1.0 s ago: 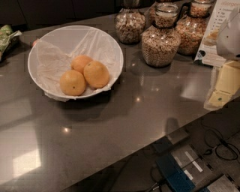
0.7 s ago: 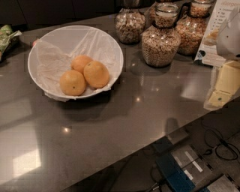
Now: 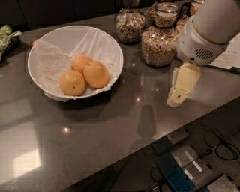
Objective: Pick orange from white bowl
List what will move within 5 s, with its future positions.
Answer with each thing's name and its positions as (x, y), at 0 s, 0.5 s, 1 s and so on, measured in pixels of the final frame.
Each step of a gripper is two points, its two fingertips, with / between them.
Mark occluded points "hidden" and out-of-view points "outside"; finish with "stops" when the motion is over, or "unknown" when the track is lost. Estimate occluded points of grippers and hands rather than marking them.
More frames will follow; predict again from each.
robot gripper: (171, 104)/(172, 45) (164, 100)/(164, 43) (143, 90)/(142, 36) (135, 86)/(139, 32) (124, 83)/(131, 29) (107, 80)/(110, 28) (101, 78)/(101, 27) (100, 79)/(101, 30) (98, 83)/(99, 37) (97, 83)/(99, 39) (96, 84)/(97, 44)

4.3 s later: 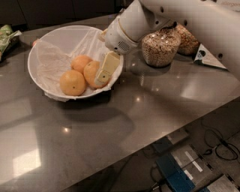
orange: (96, 74) (96, 74) (96, 74) (96, 74) (96, 74) (96, 74) (95, 74) (93, 74) (92, 74) (92, 74) (93, 69)
darker orange: (82, 66) (82, 66) (82, 66) (82, 66) (82, 66) (82, 66) (81, 66) (78, 66) stops
robot gripper: (98, 83)/(99, 37) (96, 84)/(98, 43) (95, 85)/(97, 48) (93, 86)/(95, 54) (93, 88)/(96, 58) (93, 90)/(95, 61) (91, 90)/(94, 63) (90, 89)/(93, 63) (89, 89)/(92, 64) (89, 89)/(92, 64) (90, 85)/(93, 59)

